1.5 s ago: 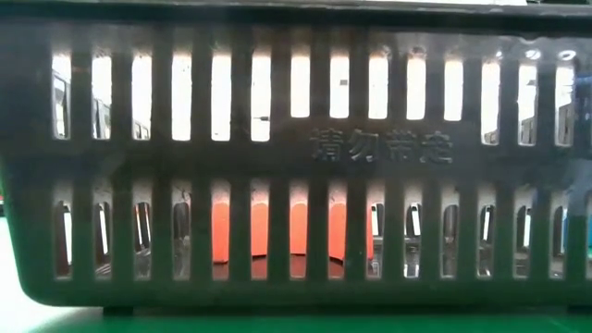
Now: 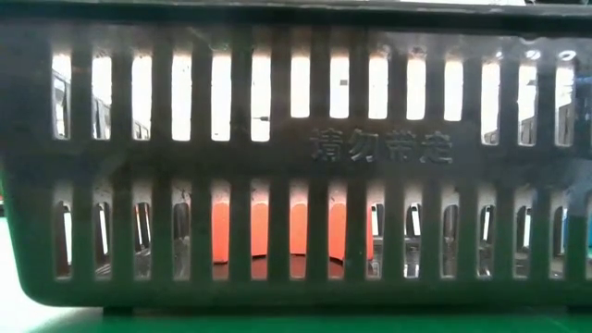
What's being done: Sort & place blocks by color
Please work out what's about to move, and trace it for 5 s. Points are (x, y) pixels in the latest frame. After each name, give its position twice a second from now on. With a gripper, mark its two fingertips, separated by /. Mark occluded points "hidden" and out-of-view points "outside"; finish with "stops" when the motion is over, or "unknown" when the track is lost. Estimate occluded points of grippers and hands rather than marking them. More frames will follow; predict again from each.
left gripper: outside outside (178, 81)/(196, 70) (176, 87)/(195, 75) (173, 97)/(194, 84) (170, 105)/(192, 91) outside outside outside (294, 94)/(324, 76) (297, 91)/(327, 78)
right gripper: outside outside (492, 98)/(522, 117) (511, 99)/(537, 115) (541, 102)/(562, 112) (564, 101)/(581, 109) (552, 89)/(572, 111) (546, 89)/(568, 113) (524, 98)/(548, 115) (419, 114)/(455, 118) (359, 99)/(377, 110)

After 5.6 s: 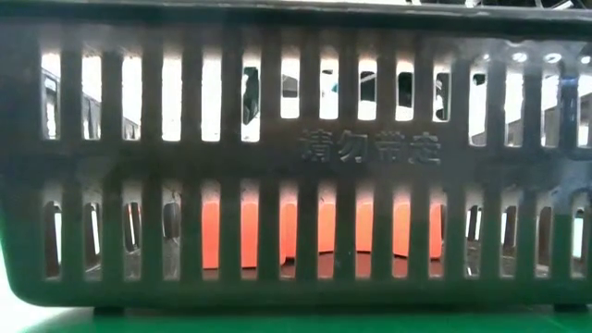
blue block: (344, 87) (340, 74) (336, 71) (327, 87) (319, 107) hidden hidden hidden hidden hidden hidden
left gripper: (301, 89)/(330, 74) (313, 83)/(335, 74) (317, 78)/(335, 70) (314, 94)/(332, 83) (289, 124)/(315, 107) (254, 139)/(285, 117) (256, 138)/(285, 116) (296, 125)/(331, 105) (262, 105)/(304, 77) (236, 95)/(265, 75) (218, 89)/(237, 77)
right gripper: (340, 80)/(352, 96) (340, 68)/(357, 79) (348, 63)/(359, 76) (377, 78)/(391, 95) (437, 101)/(460, 118) (499, 94)/(515, 115) (515, 84)/(539, 106) (544, 104)/(561, 118) outside outside outside

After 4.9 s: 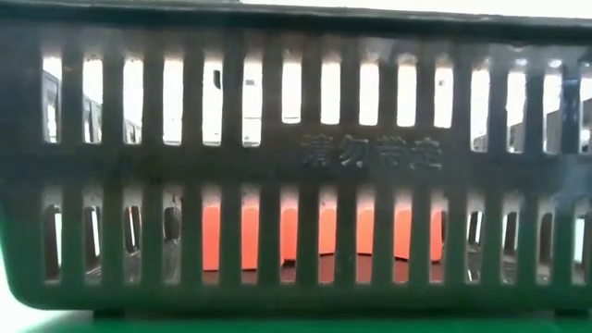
red block: hidden hidden hidden hidden hidden hidden (212, 72) (193, 126) (166, 225) (189, 235) (189, 235)
left gripper: (218, 89)/(235, 79) (218, 90)/(245, 72) (233, 94)/(251, 80) (245, 102)/(257, 88) (229, 93)/(244, 78) (199, 81)/(227, 62) (189, 90)/(231, 65) (182, 107)/(237, 75) (168, 125)/(237, 80) outside outside
right gripper: outside (474, 81)/(496, 83) outside outside outside (524, 83)/(545, 88) (546, 83)/(566, 89) outside outside outside (471, 85)/(509, 102)

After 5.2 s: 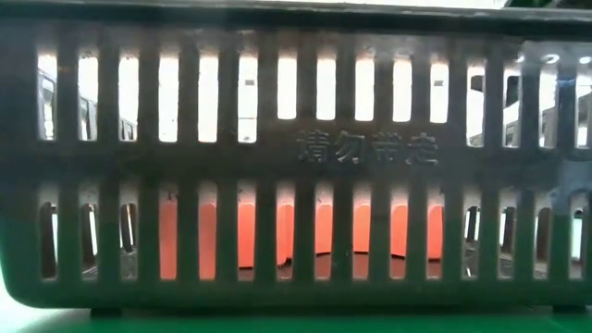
left gripper: outside outside (74, 88)/(99, 74) (90, 100)/(115, 86) (106, 112)/(132, 98) stops
right gripper: (471, 85)/(509, 102) (471, 93)/(508, 111) (471, 100)/(507, 118) stops

